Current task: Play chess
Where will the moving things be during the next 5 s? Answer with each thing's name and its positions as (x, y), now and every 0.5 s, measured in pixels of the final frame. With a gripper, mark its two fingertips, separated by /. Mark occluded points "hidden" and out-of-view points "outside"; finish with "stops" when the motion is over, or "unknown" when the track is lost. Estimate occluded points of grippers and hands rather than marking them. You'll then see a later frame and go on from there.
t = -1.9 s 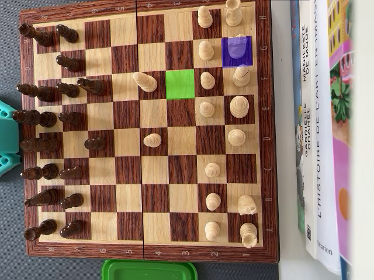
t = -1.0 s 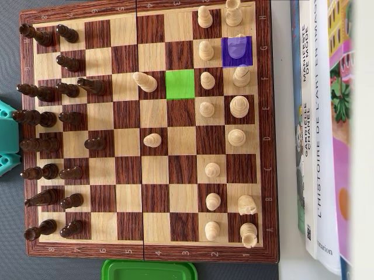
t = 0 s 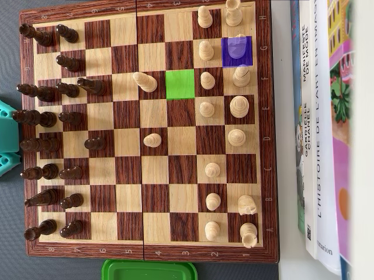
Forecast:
gripper: outside outside outside outside/(196, 15) (251, 5)/(249, 20) (270, 6)/(268, 21) (284, 14)/(282, 28) (286, 20)/(283, 34) (284, 24)/(281, 38) (284, 24)/(283, 27) (283, 24)/(283, 24)

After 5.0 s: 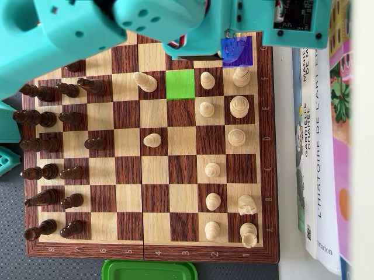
white knight: (237, 47) (238, 22) (190, 33) (154, 64) (164, 71) (173, 77) (176, 79) (178, 81) stops
gripper: (283, 24)/(283, 24) (285, 5)/(285, 5) (232, 16)/(232, 16) (204, 52)/(204, 52) (205, 59)/(205, 59) (213, 63)/(213, 63) (220, 71)/(220, 71) (217, 70)/(217, 71) (217, 70)/(217, 71) (217, 70)/(216, 74) (216, 65)/(215, 72)

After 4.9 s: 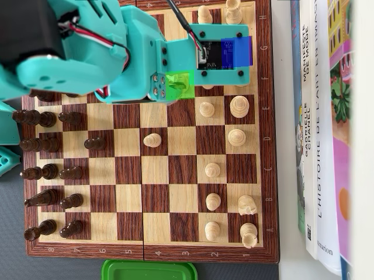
gripper: (216, 65)/(215, 71) (216, 65)/(216, 72) (222, 55)/(221, 64) (197, 75)/(197, 84) (181, 109)/(180, 120) (133, 104)/(133, 119) outside outside outside outside outside

